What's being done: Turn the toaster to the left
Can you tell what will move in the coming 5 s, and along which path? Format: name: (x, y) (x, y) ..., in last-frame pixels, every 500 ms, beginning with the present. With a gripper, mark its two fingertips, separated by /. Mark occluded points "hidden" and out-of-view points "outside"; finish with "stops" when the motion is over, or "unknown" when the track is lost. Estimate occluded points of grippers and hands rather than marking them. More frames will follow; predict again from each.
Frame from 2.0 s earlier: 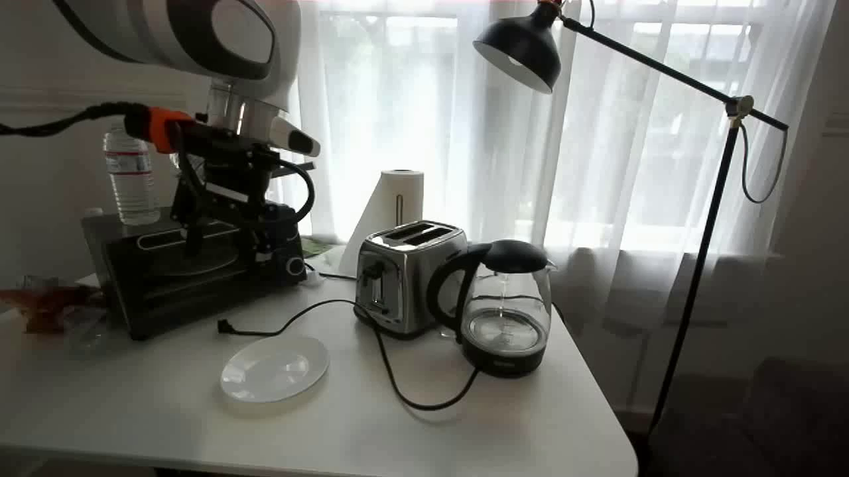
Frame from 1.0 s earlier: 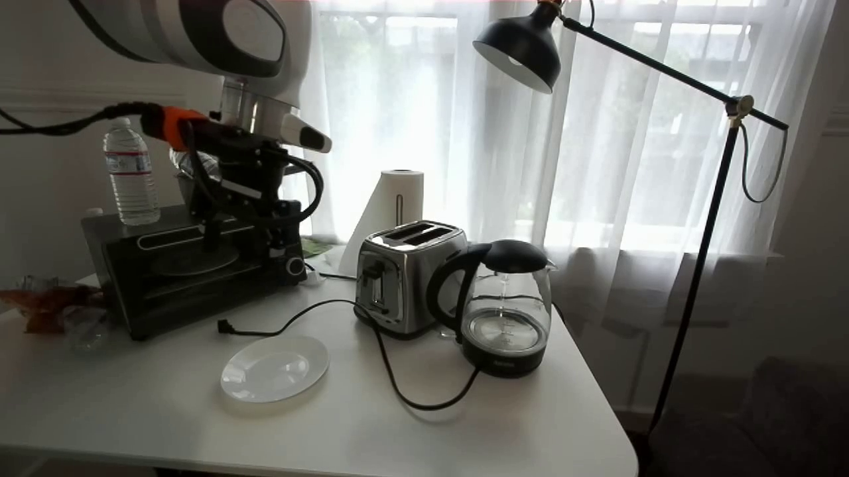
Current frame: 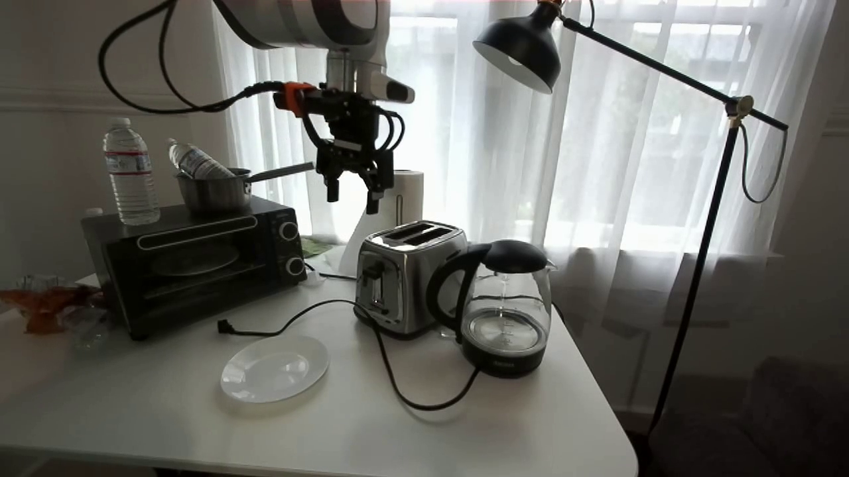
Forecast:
silver toaster: (411, 278) (411, 278) (411, 278) (411, 278) (411, 278) (411, 278) (409, 278) (405, 274) (402, 264) stops
gripper: (372, 214)/(336, 204) (391, 215)/(357, 207) (393, 226)/(361, 218) (397, 235)/(367, 227) (391, 245)/(375, 240) (389, 244)/(377, 241) (390, 244)/(378, 240) (385, 239)/(374, 234) (384, 224)/(379, 218) (386, 220)/(387, 214) (386, 220)/(386, 215)

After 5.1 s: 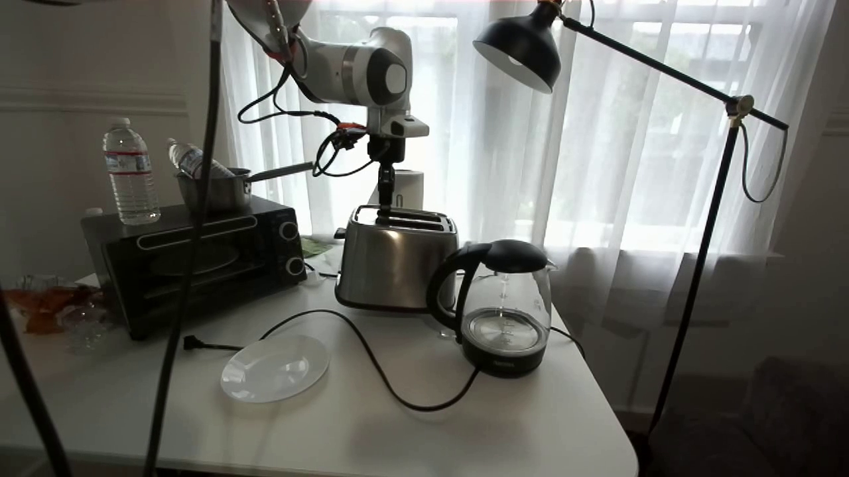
silver toaster: (397, 260) (396, 270) (394, 277) (386, 272) (372, 268) stops
gripper: (386, 220)/(386, 215) (385, 231)/(385, 225) (385, 238)/(387, 232) (378, 231)/(381, 226) (364, 228)/(368, 224) (359, 231)/(363, 228) (358, 204)/(364, 199) (344, 180)/(338, 178) (335, 174)/(317, 177) (363, 168)/(335, 175) (372, 168)/(340, 164)

